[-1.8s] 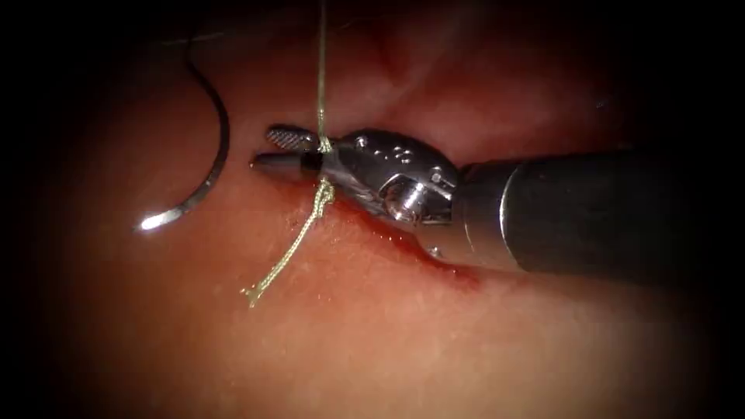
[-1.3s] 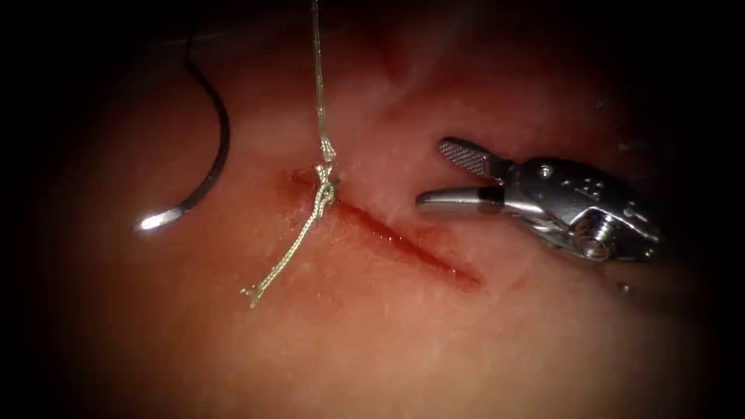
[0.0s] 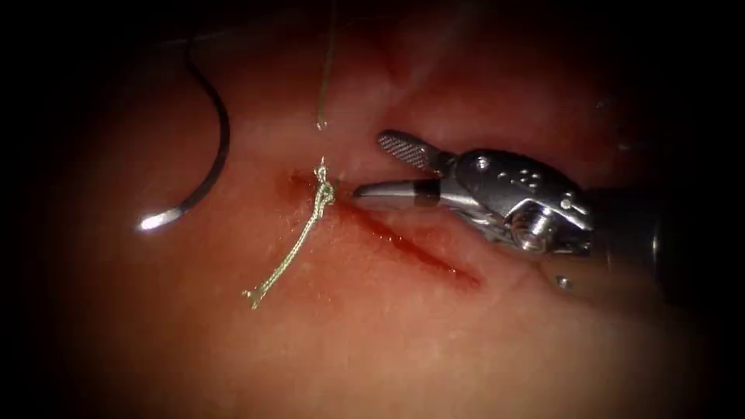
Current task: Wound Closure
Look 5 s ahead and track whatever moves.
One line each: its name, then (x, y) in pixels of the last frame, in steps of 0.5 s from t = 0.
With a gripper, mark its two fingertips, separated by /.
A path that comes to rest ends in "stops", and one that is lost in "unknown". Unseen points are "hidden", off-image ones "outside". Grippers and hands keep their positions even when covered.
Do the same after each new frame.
curved suture needle: (205, 151) (205, 151) (205, 151) (212, 149) (202, 148) (174, 149) (166, 149) stops
long green suture thread: (328, 64) (360, 68) (264, 79) (234, 109) (222, 135) (210, 142) stops
short green suture tail: (285, 258) (285, 258) (285, 258) (285, 258) (284, 259) (284, 259) (287, 258) (289, 258) (291, 259) (297, 261) (297, 242)
left gripper: outside outside (333, 43)/(331, 115) (267, 106)/(263, 174) (198, 167)/(192, 231) (152, 180)/(144, 238) (152, 191)/(145, 239) (212, 243)/(208, 289) (261, 280)/(262, 331) (267, 269)/(271, 314) (267, 239)/(268, 250)
right gripper: (378, 137)/(354, 192) (421, 141)/(399, 198) (431, 147)/(409, 204) (429, 152)/(406, 209) (423, 159)/(400, 218) (414, 167)/(391, 227) (408, 170)/(384, 232) (406, 171)/(382, 234) (401, 174)/(378, 237) (390, 185)/(368, 250) (353, 205)/(334, 276)

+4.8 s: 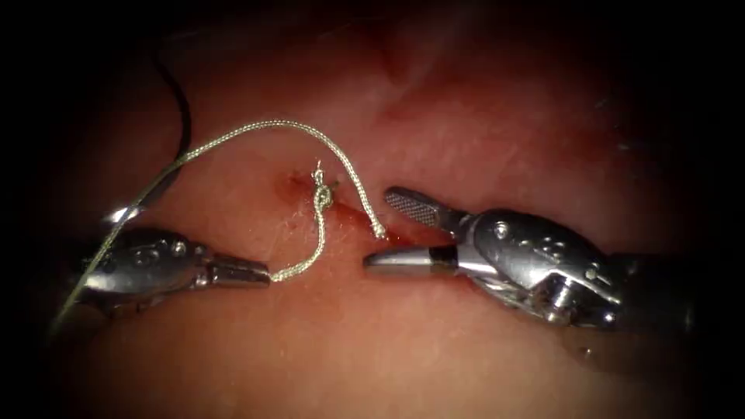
long green suture thread: (215, 143) (216, 145) (216, 141) (215, 139) (213, 141) (211, 143) (208, 146) (207, 144) (207, 142) (206, 140) (194, 119)
short green suture tail: (305, 263) (285, 209) (269, 178) (261, 166) (258, 166) (257, 166) (258, 166) (258, 163) (257, 161) (254, 159) (236, 156)
left gripper: (269, 270)/(270, 280) (263, 192)/(264, 204) (243, 169)/(245, 180) (232, 159)/(235, 170) (228, 157)/(230, 169) (226, 156)/(229, 168) (230, 157)/(232, 168) (231, 155)/(233, 167) (230, 154)/(232, 165) (226, 151)/(228, 162) (204, 139)/(206, 149)
right gripper: (385, 193)/(363, 262) (305, 223)/(291, 298) (302, 188)/(284, 258) (304, 172)/(284, 241) (309, 170)/(291, 239) (298, 162)/(280, 230) (262, 146)/(245, 211) (242, 141)/(226, 196) (234, 147)/(225, 183) (235, 155)/(229, 178) (313, 175)/(299, 246)

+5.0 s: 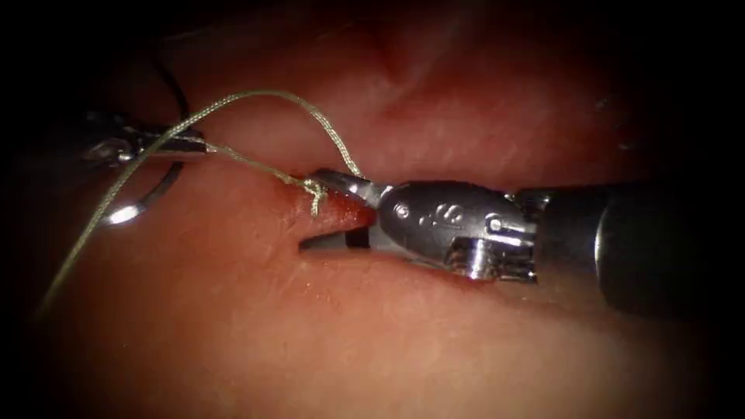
long green suture thread: (194, 119) (199, 119) (208, 135) (218, 152) (220, 156) (223, 156) (227, 159) stops
short green suture tail: (236, 156) (244, 155) (249, 144) (253, 133) (257, 124) (232, 119) (178, 102) (156, 104) (135, 122) (112, 143) (98, 155)
left gripper: (204, 139)/(206, 149) (213, 137)/(215, 149) (223, 125)/(225, 138) (232, 113)/(235, 127) (236, 108)/(237, 122) (207, 102)/(207, 112) (146, 85)/(145, 94) (120, 90)/(119, 98) (101, 108)/(99, 116) (82, 128)/(79, 137) (70, 140)/(67, 149)
right gripper: (313, 175)/(299, 246) (298, 161)/(281, 233) (274, 145)/(253, 214) (250, 130)/(225, 195) (235, 130)/(221, 168) (289, 156)/(271, 218) (372, 186)/(352, 265) (314, 172)/(294, 247) (313, 175)/(294, 249) (335, 185)/(316, 260) (349, 192)/(330, 268)

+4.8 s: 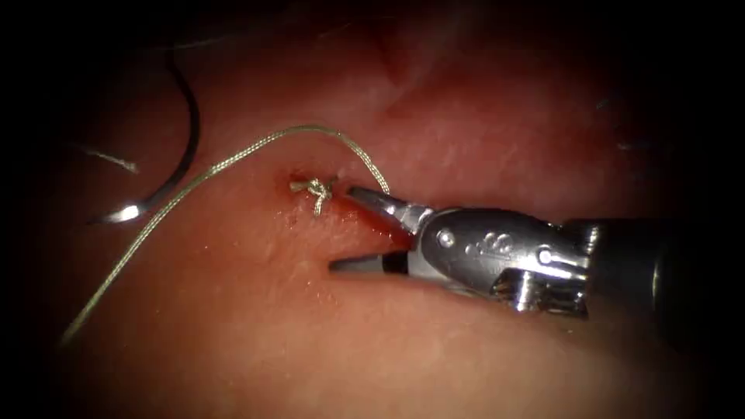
curved suture needle: (173, 149) (173, 149) (173, 149) (173, 149) (176, 149) (190, 126) (275, 76) (406, 35) (426, 100) (437, 125) (447, 150)
long green suture thread: (228, 161) (228, 161) (228, 161) (228, 161) (228, 161) (230, 168) (232, 174) (233, 176) (227, 145) (256, 132) (285, 119)
short green suture tail: (98, 155) hidden hidden hidden hidden hidden hidden (187, 180) hidden hidden (187, 180)
left gripper: (70, 140)/(67, 149) outside outside (161, 90)/(179, 168) (147, 145)/(169, 213) (154, 158)/(166, 198) (236, 118)/(240, 139) (363, 72)/(374, 94) (381, 145)/(389, 165) (385, 164)/(394, 186) (390, 182)/(398, 208)
right gripper: (348, 191)/(329, 267) (351, 194)/(332, 269) (353, 198)/(333, 274) (353, 203)/(334, 279) (353, 204)/(333, 280) (369, 200)/(350, 277) (442, 181)/(423, 260) (526, 168)/(506, 247) (544, 151)/(496, 199) (516, 125)/(461, 164) (489, 99)/(427, 129)

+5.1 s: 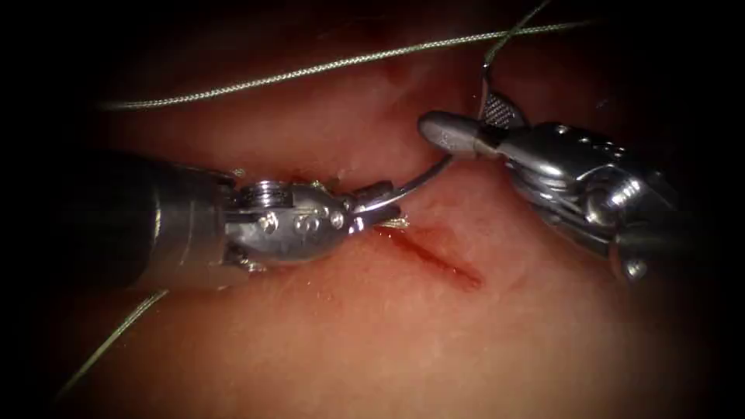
curved suture needle: (449, 155) (454, 151) (435, 180) (430, 201) (450, 185) (447, 164) (427, 170) (434, 169) (435, 168) (451, 159) (447, 144)
long green suture thread: (291, 116) (297, 119) (284, 150) (276, 167) (272, 162) (262, 160) (250, 157) (250, 157) (249, 157) (242, 157) (234, 157)
left gripper: (391, 186)/(399, 212) (385, 147)/(411, 226) (386, 117)/(409, 213) (396, 119)/(411, 219) (419, 156)/(424, 235) (438, 195)/(440, 226) (430, 189)/(431, 209) (441, 188)/(443, 207) (447, 187)/(449, 206) (386, 155)/(390, 218) (334, 163)/(343, 243)
right gripper: (483, 94)/(420, 122) (485, 95)/(462, 107) (464, 98)/(452, 119) (455, 101)/(450, 129) (474, 84)/(468, 116) (488, 58)/(473, 102) (496, 30)/(445, 115) (474, 43)/(425, 124) (449, 60)/(417, 111) (457, 61)/(438, 92) (453, 50)/(437, 80)

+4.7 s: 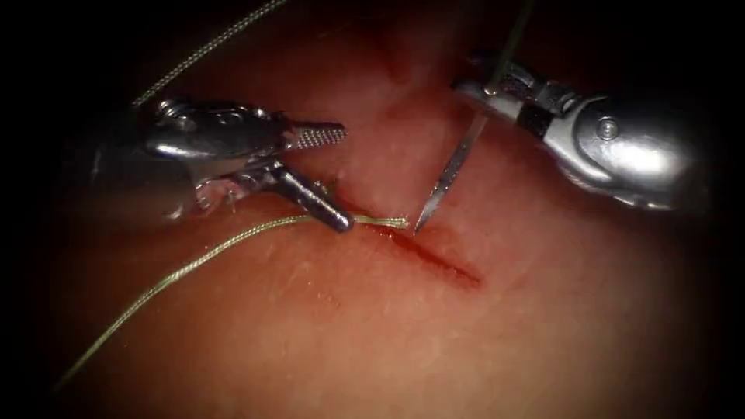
curved suture needle: (462, 154) (438, 137) (438, 135) (438, 137) (424, 140) (419, 150) (413, 163) (406, 184) (399, 204) (399, 209) (393, 212)
long green suture thread: (239, 157) (231, 157) (233, 157) (226, 157) (221, 157) (223, 157) (223, 157) (234, 153) (244, 154) (247, 159) (235, 154)
left gripper: (346, 133)/(350, 226) (326, 184)/(338, 254) (342, 190)/(348, 258) (357, 223)/(368, 283) (350, 249)/(359, 308) (347, 257)/(354, 318) (348, 258)/(355, 319) (349, 261)/(356, 320) (360, 269)/(368, 324) (368, 280)/(374, 324) (363, 280)/(368, 321)
right gripper: (469, 56)/(453, 86) (442, 47)/(426, 76) (438, 52)/(420, 80) (434, 55)/(420, 83) (423, 58)/(409, 84) (416, 66)/(404, 93) (406, 77)/(393, 102) (398, 98)/(385, 123) (393, 118)/(378, 143) (400, 118)/(383, 144) (389, 121)/(376, 148)

